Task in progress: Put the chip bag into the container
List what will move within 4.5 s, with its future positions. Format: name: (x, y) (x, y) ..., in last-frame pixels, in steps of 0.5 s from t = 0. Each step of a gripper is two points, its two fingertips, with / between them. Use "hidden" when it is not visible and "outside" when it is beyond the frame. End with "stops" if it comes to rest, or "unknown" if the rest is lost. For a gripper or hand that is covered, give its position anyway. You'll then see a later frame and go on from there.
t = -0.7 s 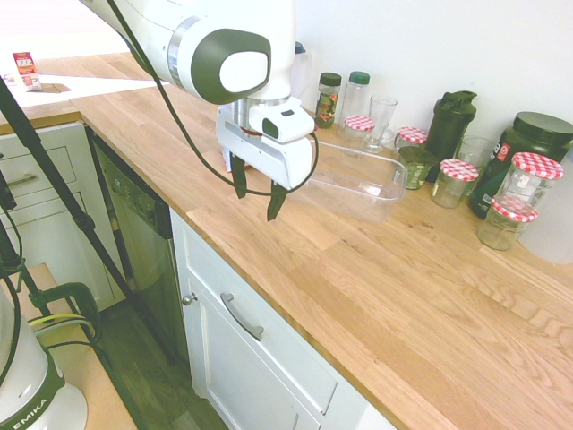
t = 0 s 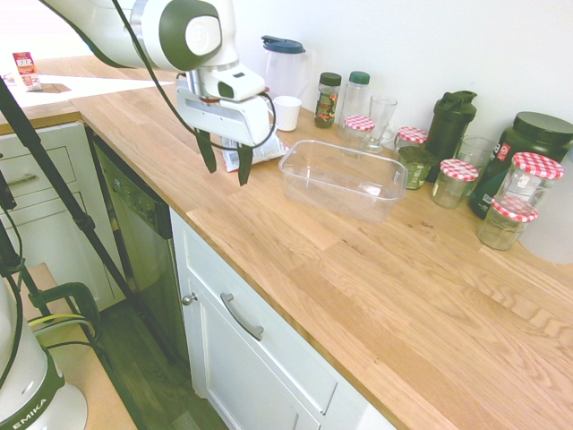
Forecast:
white chip bag: (252, 148) (252, 148) (252, 148) (252, 148) (253, 148) (255, 148) (258, 147) (274, 120) (309, 108) (334, 117)
gripper: (243, 182)/(215, 169) (213, 143)/(184, 140) (216, 136)/(190, 140) (238, 122)/(214, 130) (250, 126)/(228, 134) (243, 134)/(231, 139) (242, 139)/(238, 141) (248, 106)/(248, 106) (297, 83)/(297, 83) (319, 119)/(319, 119)

